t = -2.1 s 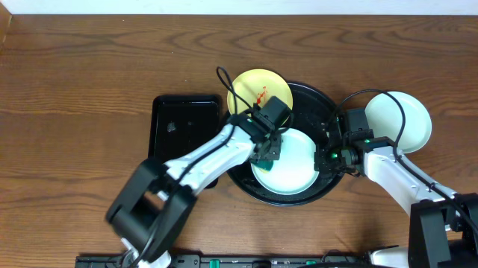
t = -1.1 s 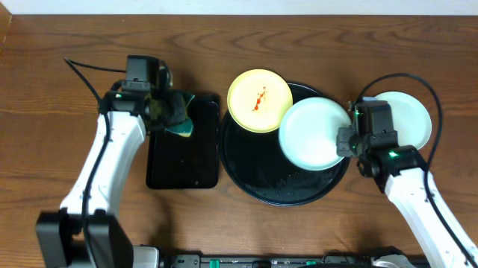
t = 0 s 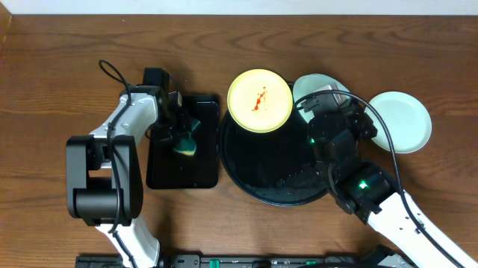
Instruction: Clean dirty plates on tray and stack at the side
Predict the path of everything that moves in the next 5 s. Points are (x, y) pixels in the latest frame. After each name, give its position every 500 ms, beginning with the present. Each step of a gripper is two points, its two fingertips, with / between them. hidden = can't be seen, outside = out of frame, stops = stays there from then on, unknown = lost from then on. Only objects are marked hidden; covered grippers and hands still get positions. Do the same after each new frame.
yellow plate: (260, 100) (260, 100) (260, 100) (260, 100) (260, 100) (260, 100) (260, 100) (260, 100) (260, 103) (262, 115) (276, 132)
mint green plate: (323, 103) (325, 101) (343, 104) (370, 109) (399, 121) stops
robot's right gripper: (353, 99)/(353, 99) (354, 97)/(354, 97) (359, 96)/(359, 96) (406, 122)/(406, 122) (427, 147)/(427, 147) (400, 107)/(410, 121) (311, 105)/(329, 108) (289, 87)/(304, 88) (288, 95)/(290, 95) (290, 115)/(290, 115) (305, 129)/(313, 130)

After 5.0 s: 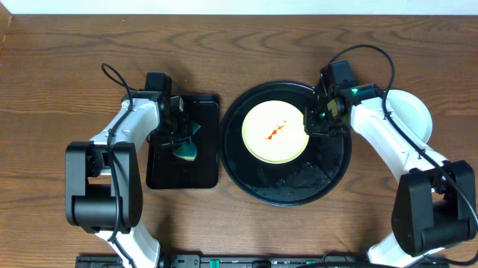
green and yellow sponge: (187, 141) (187, 141) (187, 141) (187, 141) (185, 138) (181, 125) (184, 137) (184, 135) (182, 121) (177, 115) (174, 114)
robot's left gripper: (193, 140)/(195, 139) (193, 140)/(195, 139) (193, 140)/(195, 139) (193, 140)/(195, 139) (192, 135)/(194, 135) (189, 126)/(191, 126) (192, 141)/(194, 141) (190, 127)/(192, 126) (187, 118)/(189, 118) (179, 112)/(180, 112) (176, 111)/(177, 111)
robot's right gripper: (306, 130)/(311, 130) (295, 120)/(325, 123) (299, 132)/(316, 134) (306, 134)/(306, 134) stops

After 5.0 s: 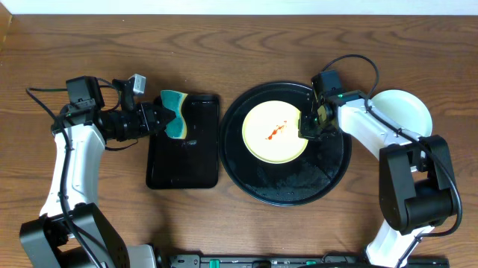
green and yellow sponge: (174, 114) (178, 112) (183, 109) (184, 109) (184, 109) (180, 116) (174, 126) (175, 135) (200, 123) (232, 103) (243, 112)
robot's left gripper: (176, 111)/(177, 111) (179, 109)/(180, 109) (182, 106)/(183, 107) (182, 106)/(183, 107) (182, 106)/(183, 107) (182, 106)/(183, 107) (165, 120)/(166, 119) (182, 135)/(184, 134) (196, 118)/(198, 117) (263, 106)/(265, 106) (293, 122)/(294, 123)

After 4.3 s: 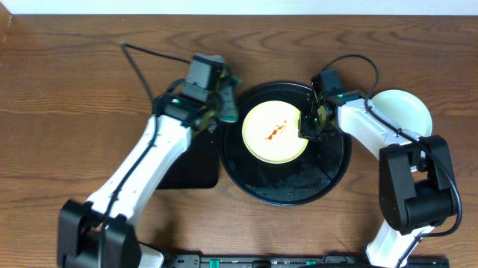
green and yellow sponge: (227, 99) (238, 108) (249, 117) (261, 127) (292, 112) (274, 127) (268, 126) (263, 124) (253, 114) (223, 110) (191, 125)
robot's left gripper: (237, 100)/(239, 100) (285, 117)/(287, 117) (283, 133)/(285, 133) (269, 127)/(271, 128) (297, 117)/(299, 117) (278, 133)/(280, 133) (270, 122)/(272, 122) (277, 137)/(279, 137) (257, 122)/(259, 122) (230, 109)/(232, 109) (193, 133)/(195, 133)

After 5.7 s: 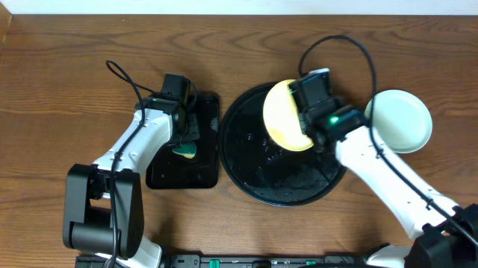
green and yellow sponge: (185, 140) (185, 140) (185, 140) (187, 130) (187, 136) (185, 136) (184, 138) (183, 136) (185, 137) stops
yellow plate: (291, 115) (292, 91) (302, 92) (305, 87) (327, 95) (347, 92) (394, 103) (415, 112) (405, 110) (396, 108) (391, 110)
mint green plate: (398, 121) (398, 121) (398, 121) (398, 121) (398, 121) (398, 121) (398, 121) (398, 121) (395, 117) (392, 113) (391, 112)
robot's left gripper: (191, 136)/(194, 136) (191, 136)/(194, 136) (191, 136)/(194, 136) (193, 127)/(195, 127) (186, 136)/(205, 135) (190, 137)/(199, 136) (183, 124)/(208, 124) (188, 127)/(197, 127) (182, 125)/(205, 125) (181, 139)/(204, 138) (196, 142)/(198, 142)
robot's right gripper: (324, 108)/(324, 108) (319, 97)/(319, 97) (325, 94)/(325, 94) (334, 94)/(334, 94) (359, 101)/(359, 101) (382, 103)/(382, 103) (429, 123)/(429, 123) (445, 136)/(445, 136) (432, 131)/(433, 132) (409, 124)/(416, 132) (403, 127)/(411, 135)

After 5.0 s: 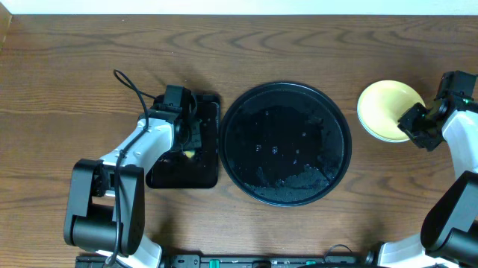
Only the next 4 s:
robot's left gripper: (196, 142)/(198, 142) (176, 132)/(204, 132) (167, 132)/(197, 133) (150, 147)/(185, 149) (146, 156)/(181, 159) stops
robot's right gripper: (403, 127)/(411, 135) (403, 114)/(417, 123) (366, 110)/(395, 115) (358, 128)/(403, 132) (362, 164)/(407, 168) (361, 173)/(406, 176) (376, 148)/(423, 153) (369, 145)/(415, 146) (354, 152)/(395, 151)

